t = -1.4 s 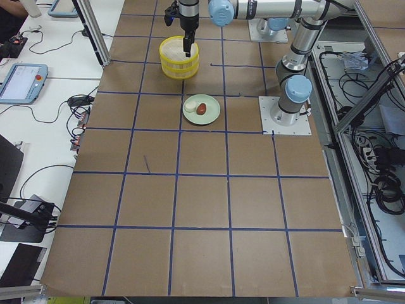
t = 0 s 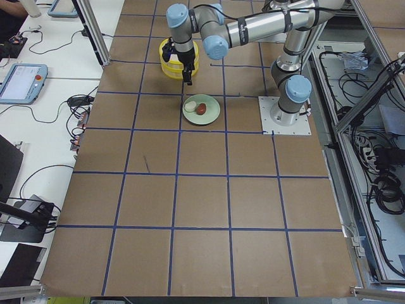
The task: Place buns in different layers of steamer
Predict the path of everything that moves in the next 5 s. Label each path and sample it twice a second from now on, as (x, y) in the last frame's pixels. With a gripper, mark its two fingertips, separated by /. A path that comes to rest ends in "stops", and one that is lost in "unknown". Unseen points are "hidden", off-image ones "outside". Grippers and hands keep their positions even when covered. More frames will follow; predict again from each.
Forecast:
white bun: (190, 106) (190, 106) (190, 106) (193, 105) (191, 99) (185, 91) (181, 77) (182, 56) (184, 63) hidden hidden
yellow steamer layer: (179, 53) (179, 53) (179, 53) (179, 53) (178, 47) (176, 39) (176, 28) (177, 11) (178, 10) (177, 21) (175, 31)
right gripper: (189, 85)/(189, 78) (185, 103)/(186, 96) (183, 111)/(184, 104) (187, 110)/(189, 105) (185, 103)/(186, 98) (179, 94)/(180, 89) (175, 80)/(176, 75) (176, 56)/(176, 52) (178, 55)/(178, 48) (186, 76)/(186, 69) (195, 98)/(195, 91)
left gripper: outside (173, 25)/(173, 20) (173, 41)/(173, 35) (174, 44)/(174, 40) (175, 38)/(175, 35) (176, 30)/(176, 27) (176, 18)/(176, 16) (177, 3)/(177, 1) outside outside (175, 22)/(175, 19)

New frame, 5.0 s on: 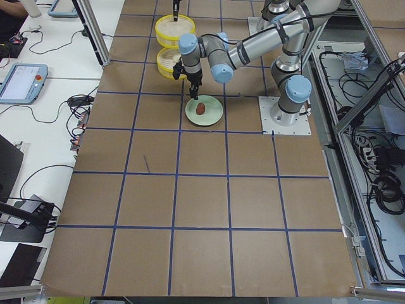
brown bun: (201, 108) (201, 108) (196, 98) (192, 87) (185, 69) (177, 49) (173, 45) (172, 48) (173, 59) stops
yellow steamer layer: (175, 32) (175, 47) (175, 50) stops
right gripper: (196, 99)/(196, 92) (200, 112)/(200, 105) (196, 102)/(196, 96) (191, 90)/(191, 85) (184, 71)/(184, 67) (177, 51)/(177, 46) (173, 47)/(173, 43) (172, 48)/(172, 43) (171, 48)/(172, 42) (176, 50)/(177, 44) (181, 52)/(181, 45)
left gripper: (175, 22)/(175, 19) (175, 37)/(175, 35) (175, 39)/(175, 36) (176, 40)/(176, 35) (176, 37)/(176, 31) outside outside outside outside outside outside

